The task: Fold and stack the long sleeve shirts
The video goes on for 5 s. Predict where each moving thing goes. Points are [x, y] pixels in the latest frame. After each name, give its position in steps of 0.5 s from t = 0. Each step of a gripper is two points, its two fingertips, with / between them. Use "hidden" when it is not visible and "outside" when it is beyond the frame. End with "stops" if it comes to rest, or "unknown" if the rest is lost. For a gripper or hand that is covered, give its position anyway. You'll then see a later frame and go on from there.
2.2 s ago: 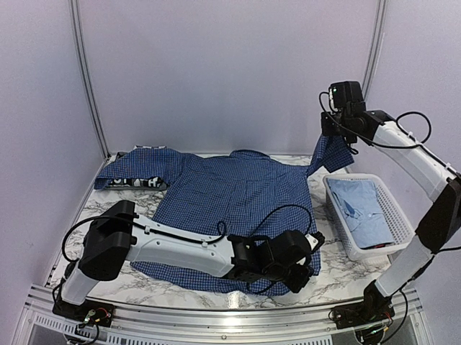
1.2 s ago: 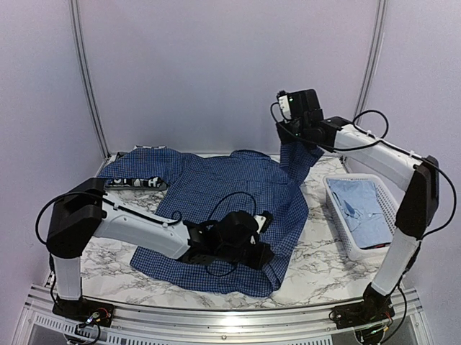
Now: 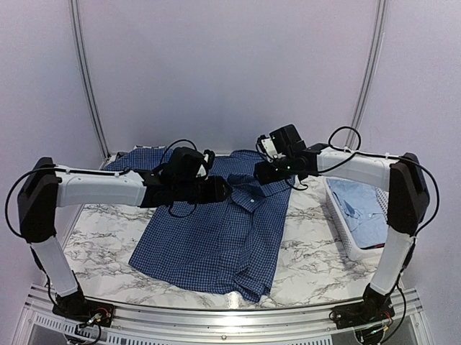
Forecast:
robot's left gripper: [221, 193]/[232, 192] [228, 213]/[241, 208] [233, 205]/[248, 195] [225, 206]/[240, 191] [228, 200]/[241, 186] [226, 201]/[238, 192] [227, 198]/[235, 193] [235, 196]/[235, 196] [235, 172]/[235, 172] [214, 150]/[214, 150] [196, 160]/[196, 160]
robot's right gripper: [255, 175]/[270, 172] [255, 191]/[267, 187] [253, 191]/[253, 191] [248, 197]/[248, 197] [247, 200]/[247, 200] [247, 207]/[247, 207] [243, 208]/[243, 208] [240, 208]/[240, 208] [256, 175]/[266, 175] [279, 175]/[289, 178] [271, 163]/[283, 169]

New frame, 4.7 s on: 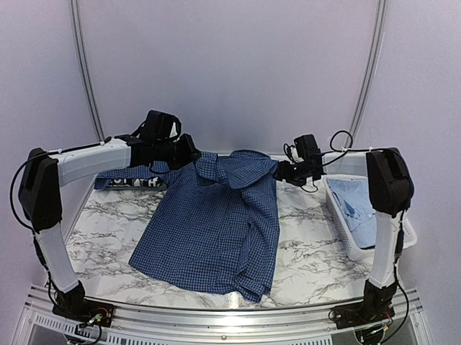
robot's left gripper: [200, 155]/[200, 155] [195, 164]/[195, 164] [191, 166]/[191, 166] [189, 168]/[189, 168] [183, 173]/[183, 173] [183, 187]/[192, 178] [182, 197]/[199, 192] [196, 180]/[211, 178] [201, 193]/[213, 193] [202, 190]/[212, 189] [203, 195]/[209, 194]
robot's right gripper: [274, 176]/[286, 180] [271, 154]/[280, 159] [272, 162]/[280, 167] [273, 167]/[279, 170] [273, 164]/[273, 164] [276, 153]/[277, 154] [274, 157]/[283, 160] [274, 150]/[284, 153] [272, 151]/[282, 154] [272, 153]/[282, 156] [272, 155]/[282, 158]

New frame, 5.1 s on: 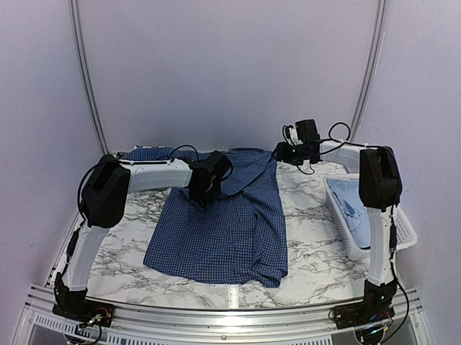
robot's left gripper: [204, 194]/[207, 194] [199, 186]/[199, 186] [175, 153]/[175, 153] [173, 134]/[173, 134] [166, 150]/[166, 150] [167, 148]/[167, 148] [171, 147]/[171, 147] [173, 147]/[173, 147] stops
robot's right gripper: [272, 155]/[282, 158] [272, 159]/[282, 162] [272, 160]/[280, 162] [270, 168]/[278, 170] [269, 162]/[279, 165] [272, 164]/[282, 167] [272, 169]/[284, 171] [256, 236]/[269, 235] [255, 252]/[263, 251] [255, 243]/[255, 243] [245, 256]/[245, 256]

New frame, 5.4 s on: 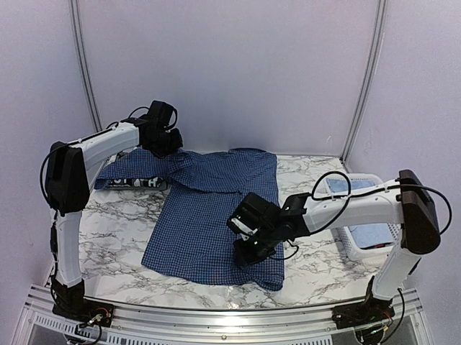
robot's left gripper: [176, 148]/[176, 148] [177, 148]/[177, 148] [177, 149]/[177, 149] [184, 147]/[184, 147] [189, 145]/[189, 145] [197, 139]/[197, 139] [237, 178]/[237, 178] [256, 219]/[259, 219] [244, 216]/[257, 216] [235, 224]/[248, 222] [224, 215]/[236, 210]
robot's right gripper: [235, 264]/[239, 262] [247, 239]/[258, 238] [245, 254]/[250, 253] [243, 245]/[251, 245] [238, 246]/[244, 245] [235, 241]/[245, 241] [267, 202]/[280, 204] [272, 215]/[286, 216] [272, 221]/[286, 221] [282, 238]/[290, 237] [280, 238]/[280, 238]

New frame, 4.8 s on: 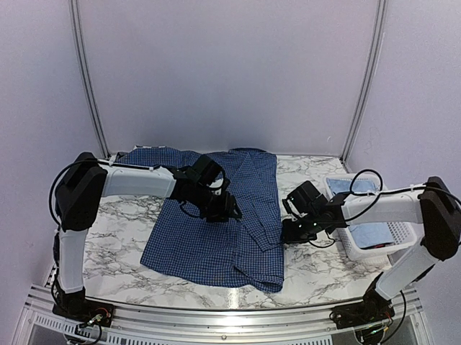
robot's left gripper: [228, 220]/[240, 216] [224, 209]/[235, 203] [225, 208]/[235, 203] [225, 208]/[236, 203] [226, 206]/[236, 200] [224, 201]/[228, 200] [209, 196]/[213, 195] [182, 211]/[186, 210] [168, 217]/[172, 217] [162, 218]/[166, 217] [151, 223]/[157, 223]
robot's right gripper: [281, 238]/[287, 238] [272, 236]/[272, 236] [273, 237]/[273, 237] [271, 254]/[271, 254] [266, 257]/[273, 260] [270, 198]/[274, 200] [262, 169]/[264, 170] [259, 165]/[260, 165] [261, 162]/[262, 163] [254, 161]/[256, 163] [247, 179]/[249, 180]

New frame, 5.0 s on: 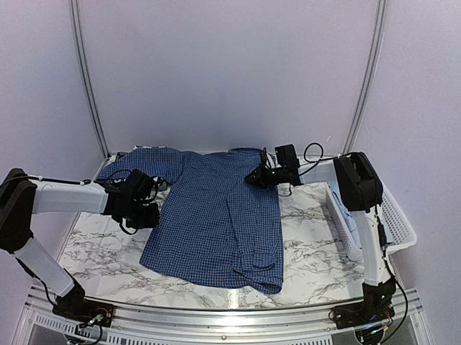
dark blue checked long sleeve shirt: [212, 213] [213, 213] [213, 213] [215, 213] [229, 214] stops
robot's left gripper: [152, 222]/[157, 221] [144, 229]/[156, 228] [143, 237]/[154, 236] [155, 241]/[157, 241] [177, 250]/[177, 250] [177, 250]/[182, 250] [150, 218]/[156, 216] [106, 174]/[115, 168] [91, 182]/[100, 168] [94, 191]/[98, 174] [98, 192]/[99, 178]
robot's right gripper: [246, 179]/[248, 180] [257, 177]/[259, 178] [255, 177]/[258, 178] [256, 194]/[258, 195] [278, 188]/[280, 189] [273, 187]/[277, 188] [253, 195]/[257, 196] [249, 195]/[256, 195] [250, 179]/[259, 179] [254, 171]/[263, 172] [255, 171]/[264, 171]

